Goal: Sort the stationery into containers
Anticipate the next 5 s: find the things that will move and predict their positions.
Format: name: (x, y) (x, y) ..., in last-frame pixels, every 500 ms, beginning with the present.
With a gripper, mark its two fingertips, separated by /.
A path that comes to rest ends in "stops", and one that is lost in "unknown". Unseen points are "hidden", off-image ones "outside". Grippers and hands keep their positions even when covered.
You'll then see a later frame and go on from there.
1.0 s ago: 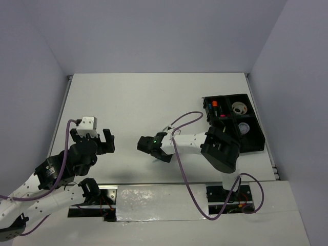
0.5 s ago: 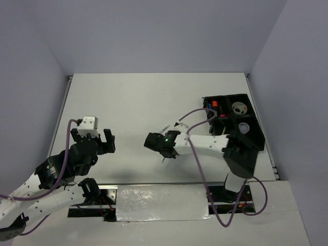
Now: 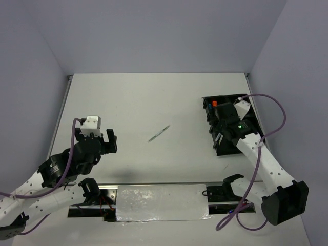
blue pen: (221, 132) (228, 131) (226, 133) (221, 135) (221, 136) hidden hidden (221, 136) stops
green pen: (159, 133) (159, 133) (159, 133) (159, 133) (159, 133) (159, 133) (161, 134) (173, 136) (219, 131) (227, 133) (225, 138)
robot's right gripper: (224, 128)/(224, 128) (230, 129)/(230, 129) (226, 131)/(229, 132) (213, 124)/(229, 129) (158, 114)/(174, 118) (157, 126)/(167, 130) (163, 134)/(164, 134) (175, 130)/(175, 130) (227, 122)/(227, 122) (229, 128)/(230, 128) (220, 127)/(236, 131)

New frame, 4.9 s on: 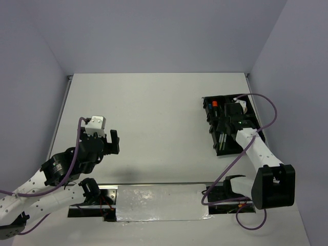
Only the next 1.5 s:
robot's left gripper: (98, 135)/(118, 138) (87, 135)/(108, 132) (59, 135)/(81, 129) (53, 139)/(76, 132)
robot's right gripper: (223, 128)/(235, 132) (230, 112)/(250, 117) (249, 140)/(273, 142) (250, 146)/(273, 148)

